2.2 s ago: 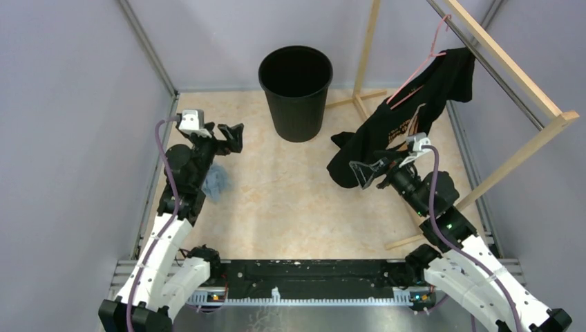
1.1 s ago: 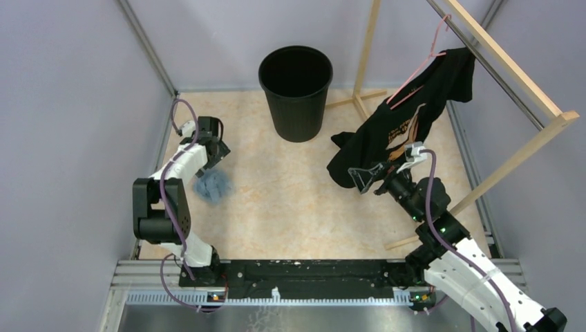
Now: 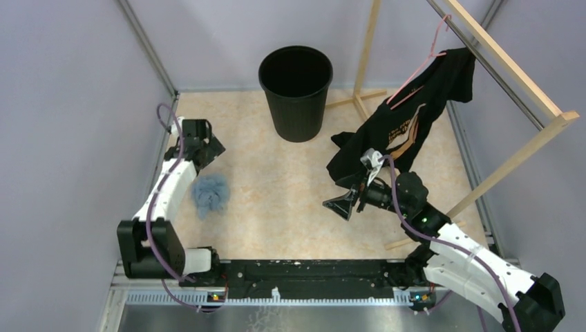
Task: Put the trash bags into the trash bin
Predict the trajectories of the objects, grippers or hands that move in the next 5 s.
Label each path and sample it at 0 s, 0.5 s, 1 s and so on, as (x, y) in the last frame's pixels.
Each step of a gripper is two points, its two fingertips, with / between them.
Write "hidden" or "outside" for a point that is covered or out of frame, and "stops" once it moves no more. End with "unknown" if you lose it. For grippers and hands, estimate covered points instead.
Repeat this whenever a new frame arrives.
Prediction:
blue plastic trash bag: (211, 194) (240, 175) (272, 165) (295, 167) (301, 170) (304, 172) (330, 187) (329, 195) (329, 193) (324, 188) (312, 190)
robot's left gripper: (195, 167)/(215, 150) (216, 185)/(225, 179) (277, 151)/(277, 151) (297, 162)/(297, 162) (298, 163)/(299, 164) (301, 166)/(301, 167) (289, 154)/(301, 172) (308, 180)/(318, 196) (305, 183)/(315, 191) (312, 185)/(312, 185) (274, 193)/(274, 193)
robot's right gripper: (323, 201)/(335, 183) (324, 204)/(334, 184) (313, 212)/(325, 196) (303, 181)/(317, 171) (320, 165)/(335, 162) (330, 167)/(330, 167) (349, 168)/(349, 168) (336, 174)/(336, 174) (338, 172)/(338, 172) (338, 172)/(338, 172) (348, 171)/(348, 171)

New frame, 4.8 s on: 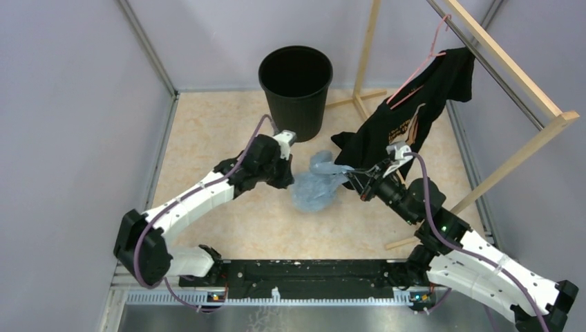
blue plastic trash bag: (318, 184) (302, 198) (291, 204) (283, 199) (285, 194) (277, 200) (289, 193) (297, 192) (304, 189) (310, 184) (306, 189)
robot's left gripper: (293, 180)/(293, 180) (273, 210)/(273, 210) (271, 198)/(271, 198) (266, 185)/(266, 185) (274, 182)/(274, 182) (274, 183)/(274, 183) (251, 191)/(269, 186) (258, 210)/(271, 205) (268, 218)/(277, 214) (274, 213)/(274, 213) (245, 192)/(245, 192)
robot's right gripper: (345, 170)/(345, 170) (351, 175)/(351, 175) (337, 188)/(337, 188) (330, 189)/(333, 187) (309, 212)/(321, 192) (276, 202)/(298, 183) (308, 181)/(308, 181) (319, 172)/(319, 172) (325, 169)/(325, 169) (332, 167)/(332, 167) (342, 180)/(342, 180)

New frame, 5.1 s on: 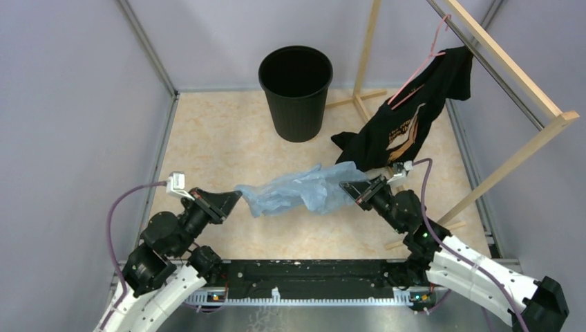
blue plastic trash bag: (305, 190) (293, 188) (280, 196) (275, 200) (278, 196) (295, 185) (311, 182) (303, 183) (296, 185) (297, 192) (291, 187)
robot's left gripper: (240, 191)/(240, 191) (236, 166)/(236, 166) (259, 163)/(259, 163) (271, 159)/(271, 159) (276, 161)/(276, 161) (252, 159)/(278, 160) (237, 180)/(260, 170) (247, 175)/(268, 163) (232, 191)/(251, 176) (245, 213)/(262, 198) (255, 207)/(259, 203)
robot's right gripper: (342, 182)/(342, 182) (333, 192)/(334, 192) (329, 193)/(350, 191) (289, 192)/(301, 174) (272, 173)/(273, 171) (320, 167)/(320, 167) (325, 174)/(325, 174) (297, 168)/(297, 168) (294, 169)/(294, 169) (307, 195)/(307, 195) (308, 194)/(308, 194)

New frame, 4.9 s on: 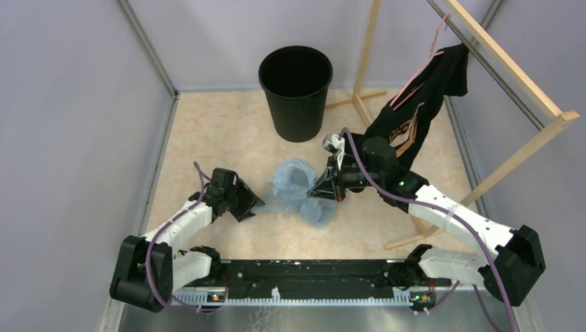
blue plastic trash bag: (297, 192) (270, 170) (244, 148) (247, 158) (250, 96) (237, 136) (246, 83) (221, 84) (254, 164) (237, 78) (227, 138)
robot's left gripper: (253, 212)/(263, 202) (242, 169)/(242, 169) (167, 131)/(167, 131) (214, 143)/(214, 143) (203, 145)/(203, 145) (180, 107)/(180, 107) (218, 186)/(218, 186) (150, 135)/(150, 135) (211, 182)/(211, 182) (169, 147)/(169, 147) (191, 148)/(191, 148)
robot's right gripper: (307, 194)/(307, 194) (304, 159)/(304, 159) (294, 108)/(294, 108) (271, 167)/(271, 167) (279, 136)/(279, 136) (273, 113)/(273, 113) (291, 198)/(291, 198) (346, 89)/(346, 89) (308, 212)/(308, 212) (348, 107)/(348, 107) (283, 167)/(283, 167)

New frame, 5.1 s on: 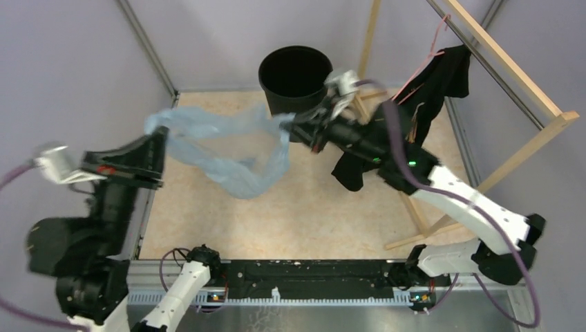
blue plastic trash bag: (226, 148) (234, 108) (237, 162) (247, 171) (238, 174) (264, 192) (296, 188) (297, 186) (297, 186) (303, 186) (311, 186)
robot's left gripper: (165, 123)/(165, 123) (208, 177)/(208, 177) (149, 141)/(149, 141) (197, 182)/(197, 182) (235, 145)/(235, 145) (275, 161)/(275, 161) (292, 162)/(292, 162) (294, 161)/(294, 161) (293, 161)/(293, 161) (292, 163)/(295, 162) (252, 162)/(271, 155)
robot's right gripper: (281, 125)/(281, 125) (293, 183)/(293, 183) (330, 125)/(330, 125) (312, 199)/(312, 199) (307, 157)/(307, 157) (301, 169)/(301, 169) (297, 173)/(298, 172) (287, 178)/(298, 166) (277, 177)/(294, 166) (293, 169)/(293, 169) (327, 175)/(327, 175)

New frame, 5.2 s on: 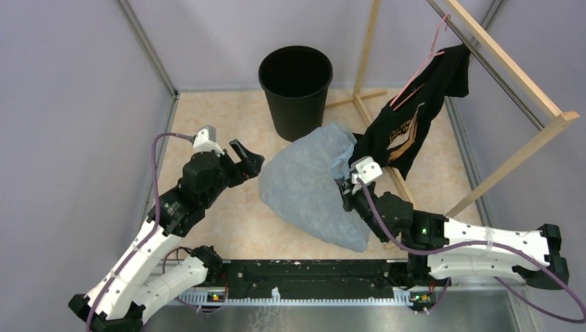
blue plastic trash bag: (315, 186) (324, 191) (329, 194) (333, 195) (333, 195) (343, 194) (336, 173) (296, 128) (258, 89) (279, 111) (294, 126)
black trash bin: (296, 92) (296, 92) (296, 92) (296, 92) (292, 110) (281, 135) (274, 154) (277, 162) stops
robot's left gripper: (240, 165)/(263, 156) (251, 97)/(279, 90) (247, 85)/(271, 76) (261, 85)/(270, 80) (260, 92)/(263, 90) (232, 121)/(235, 121) (234, 145)/(237, 144) (237, 146)/(240, 145) (238, 149)/(240, 148) (238, 149)/(241, 148) (218, 160)/(243, 154)
robot's right gripper: (335, 175)/(335, 175) (343, 178)/(343, 178) (354, 180)/(354, 180) (356, 181)/(356, 181) (355, 181)/(355, 181) (359, 176)/(359, 176) (371, 142)/(371, 142) (300, 62)/(300, 62) (320, 67)/(320, 67) (344, 96)/(344, 96) (335, 100)/(335, 100)

